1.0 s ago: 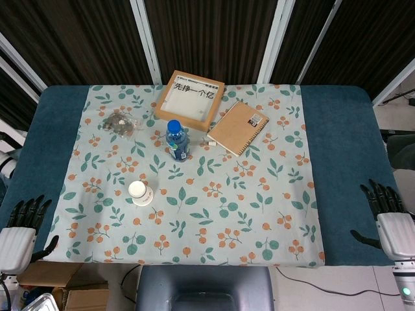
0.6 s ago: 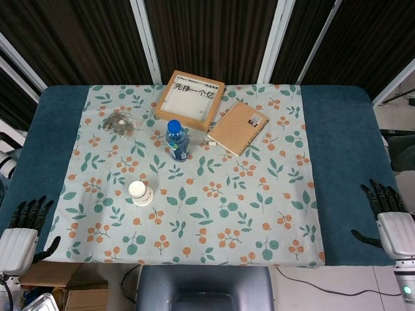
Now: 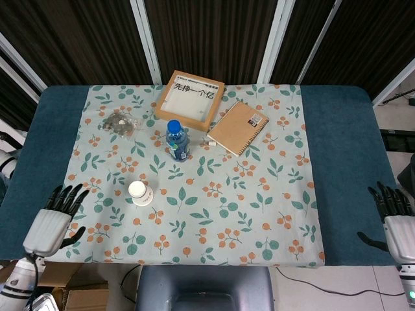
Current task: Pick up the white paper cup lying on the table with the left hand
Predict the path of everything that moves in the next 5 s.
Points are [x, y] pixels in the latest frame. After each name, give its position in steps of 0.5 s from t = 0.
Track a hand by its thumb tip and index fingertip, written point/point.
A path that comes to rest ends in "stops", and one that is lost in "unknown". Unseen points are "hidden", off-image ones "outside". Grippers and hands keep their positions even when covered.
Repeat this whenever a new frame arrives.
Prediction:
white paper cup: [141, 194] [141, 194] [141, 194] [141, 194] [143, 194] [157, 193] [155, 193] [152, 190] [157, 186] [160, 183] [160, 183]
left robot hand: [84, 228]/[88, 191] [117, 213]/[132, 180] [134, 207]/[150, 177] [141, 204]/[157, 176] [142, 203]/[150, 184] [150, 200]/[158, 183] [149, 204]/[156, 178] [143, 203]/[155, 174] [147, 200]/[165, 175] [158, 197]/[175, 172] [158, 194]/[174, 169]
right robot hand: [358, 233]/[369, 188] [361, 235]/[373, 189] [364, 235]/[379, 189] [367, 234]/[382, 188] stops

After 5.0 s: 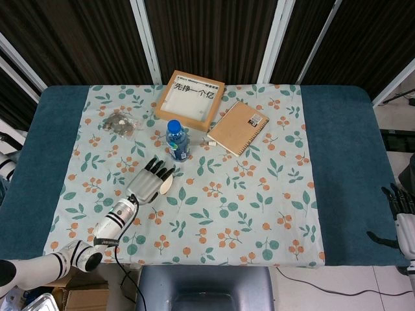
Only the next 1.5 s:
left robot hand: [158, 194]/[174, 169] [160, 194]/[171, 174] [162, 197]/[169, 174] [158, 201]/[160, 172]

